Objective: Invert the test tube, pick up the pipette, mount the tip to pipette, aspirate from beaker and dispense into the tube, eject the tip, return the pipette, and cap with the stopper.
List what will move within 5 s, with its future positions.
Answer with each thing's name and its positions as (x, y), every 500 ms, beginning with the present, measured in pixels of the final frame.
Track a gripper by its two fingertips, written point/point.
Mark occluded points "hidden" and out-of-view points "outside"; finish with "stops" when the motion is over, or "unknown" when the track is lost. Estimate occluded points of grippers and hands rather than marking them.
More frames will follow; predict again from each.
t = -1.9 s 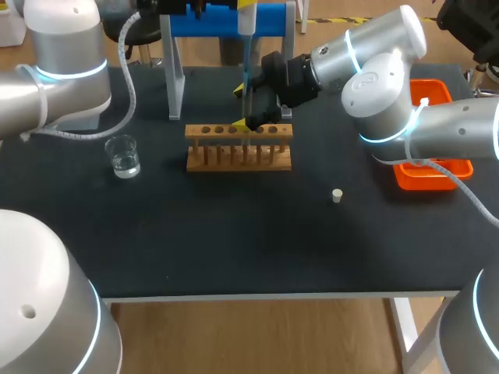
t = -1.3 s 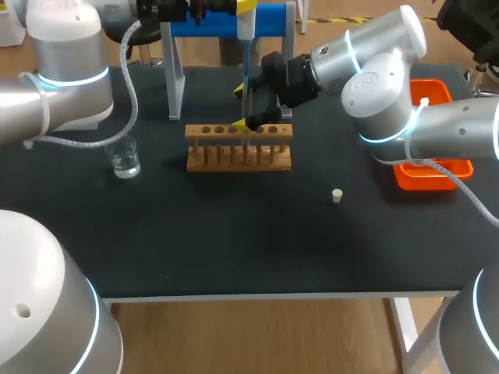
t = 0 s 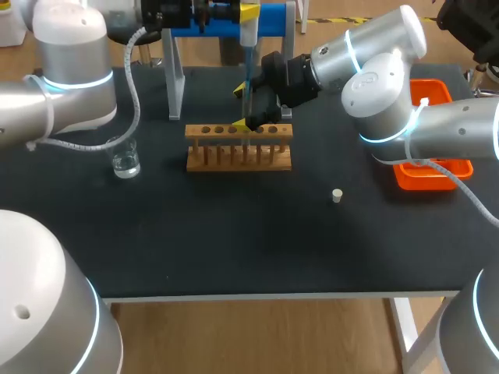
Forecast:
white pipette with blue tip: (249, 17) (249, 19) (249, 21) (249, 23) (251, 25) (251, 28) (250, 30) stops
robot's left gripper: outside/(260, 7) (259, 1)/(260, 9) (259, 4)/(260, 12) (259, 5)/(260, 13) (262, 7)/(263, 15) (261, 9)/(262, 17) (260, 11)/(262, 19) stops

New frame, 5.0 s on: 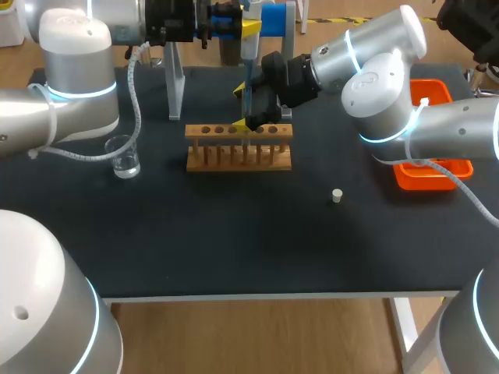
robot's right gripper: (232, 126)/(233, 98) (233, 126)/(233, 98) (246, 124)/(246, 96) (267, 120)/(267, 92) (282, 112)/(285, 85) (297, 99)/(302, 71) (308, 66)/(314, 35) (313, 32)/(317, 13) outside outside outside

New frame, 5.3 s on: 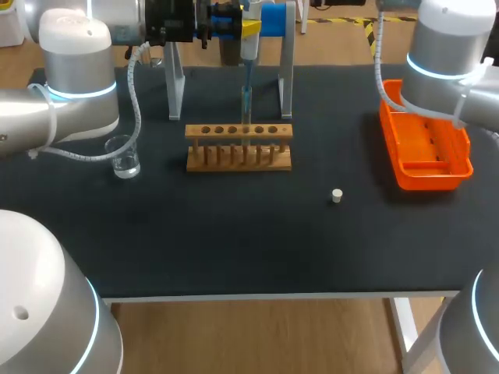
robot's right gripper: outside outside outside outside outside outside outside outside outside (321, 65)/(326, 35) (306, 105)/(312, 78)

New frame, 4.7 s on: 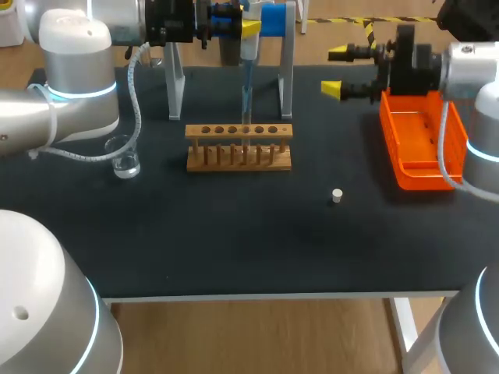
robot's right gripper: (319, 85)/(324, 57) (298, 112)/(304, 83) (279, 113)/(283, 83) (261, 112)/(263, 83) (244, 114)/(244, 87) (235, 109)/(231, 83) (231, 117)/(228, 90) (230, 123)/(230, 95) (229, 128)/(230, 99) stops

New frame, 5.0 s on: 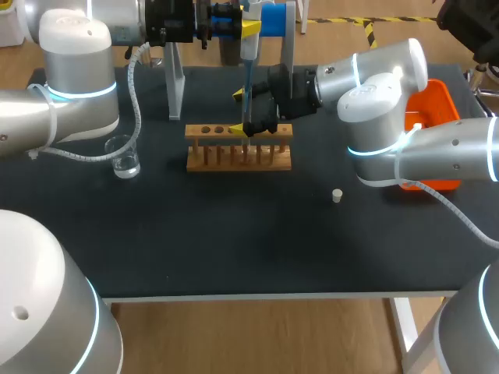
white pipette with blue tip: (250, 33) (250, 32) (252, 29) (253, 25) (253, 21) (253, 18) (254, 14) (256, 10) (255, 7) (250, 3) (240, 20)
robot's left gripper: (260, 15)/(261, 23) (260, 15)/(261, 23) (262, 12)/(263, 20) (264, 8)/(265, 17) (262, 1)/(264, 10) outside/(265, 7) outside/(267, 4) outside outside outside outside

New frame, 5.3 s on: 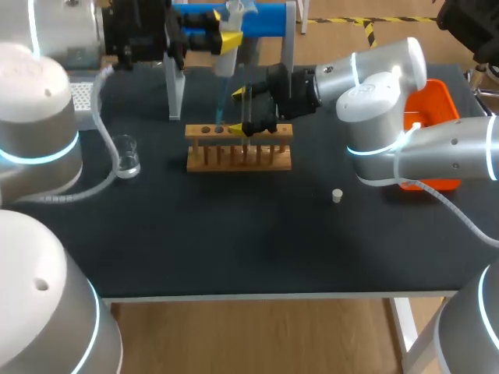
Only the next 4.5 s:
white pipette with blue tip: (228, 48) (237, 90) (250, 103) stops
robot's left gripper: (238, 23)/(242, 33) (244, 66)/(248, 75) (257, 79)/(261, 88) (261, 84)/(264, 94) stops
robot's right gripper: (228, 129)/(230, 100) (228, 129)/(230, 100) (228, 129)/(230, 100) (228, 129)/(230, 100) (234, 129)/(237, 100) (255, 129)/(257, 101) (281, 125)/(283, 95) (305, 126)/(304, 94) (308, 132)/(302, 99) (289, 131)/(282, 97)

